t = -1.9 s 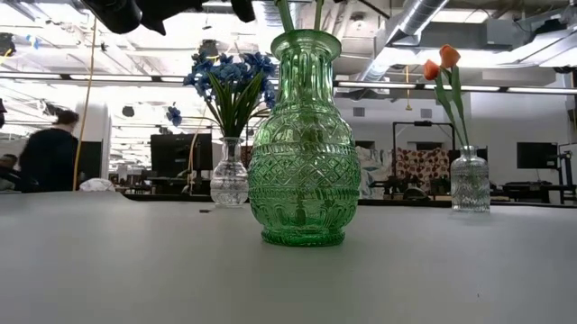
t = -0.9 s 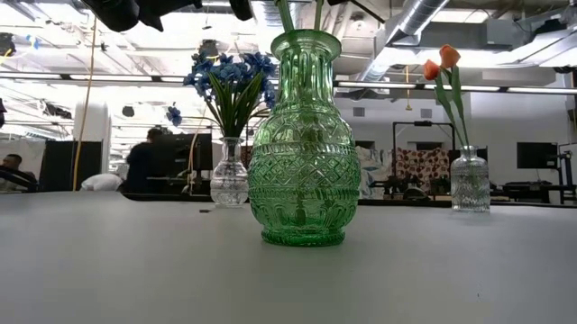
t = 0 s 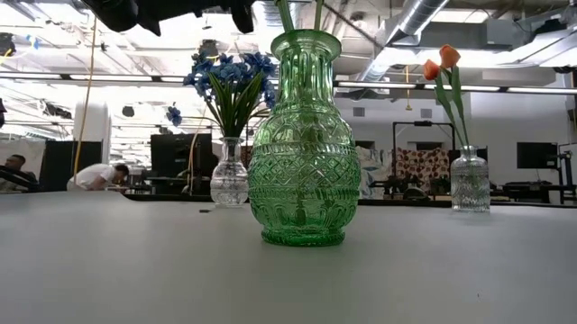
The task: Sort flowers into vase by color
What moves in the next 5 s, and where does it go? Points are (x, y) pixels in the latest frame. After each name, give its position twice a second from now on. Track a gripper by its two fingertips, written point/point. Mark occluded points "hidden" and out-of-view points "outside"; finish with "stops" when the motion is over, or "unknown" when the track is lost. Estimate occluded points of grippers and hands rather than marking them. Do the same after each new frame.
orange tulip with green stem: (352, 25) (343, 32) (340, 35) (336, 39) (334, 40) hidden (498, 16) (491, 45) (468, 15) (472, 24) (478, 34)

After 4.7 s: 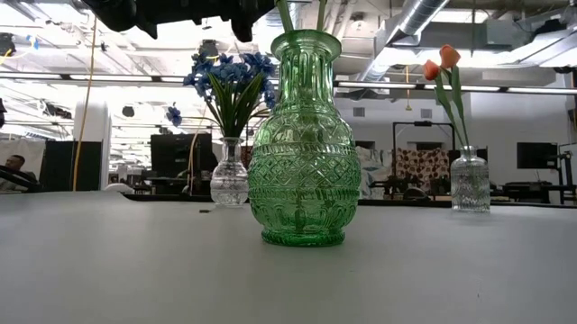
orange tulip with green stem: (473, 28) (480, 38) (488, 48) (488, 55) (486, 57) (482, 60) (479, 62) (474, 66) (469, 71) (471, 80) (478, 90)
robot's right gripper: outside outside outside outside (480, 4)/(481, 4) (469, 15)/(470, 15) (469, 13)/(470, 14) (457, 24)/(458, 24) (455, 41)/(456, 41) (460, 49)/(462, 50) (454, 59)/(466, 60)

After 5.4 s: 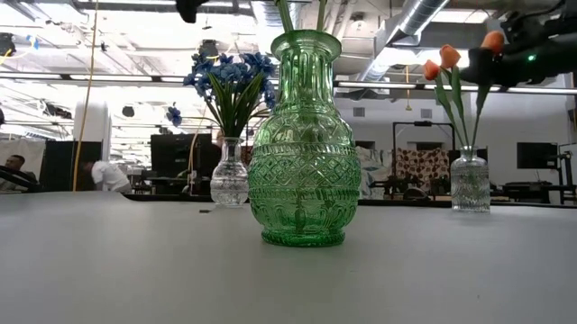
robot's left gripper: outside outside outside (157, 6)/outside (156, 40)/(153, 34) (172, 69)/(172, 68) (172, 81)/(172, 81) (157, 77)/(157, 77) (148, 84)/(148, 84) (147, 89)/(147, 89) (146, 93)/(146, 93)
robot's right gripper: (454, 76)/(468, 77) (467, 76)/(479, 79) (482, 50)/(489, 58) (493, 49)/(498, 60) (496, 38)/(496, 54) (454, 58)/(454, 59) (439, 86)/(439, 86) (445, 78)/(445, 78) (442, 96)/(441, 97) (447, 79)/(447, 79) (446, 92)/(446, 93)

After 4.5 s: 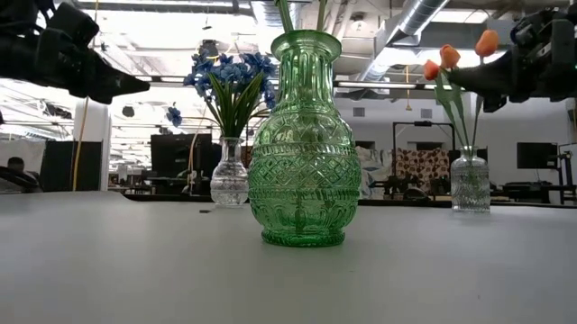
robot's left gripper: (147, 89)/(147, 89) (146, 93)/(146, 93) (146, 96)/(146, 96) (142, 109)/(142, 109) (137, 120)/(137, 120) stops
robot's right gripper: (447, 79)/(447, 79) (446, 92)/(446, 93) (445, 98)/(444, 99) (445, 98)/(444, 99) (445, 98)/(444, 99) (445, 98)/(444, 99) (445, 96)/(444, 97) (446, 90)/(445, 91) stops

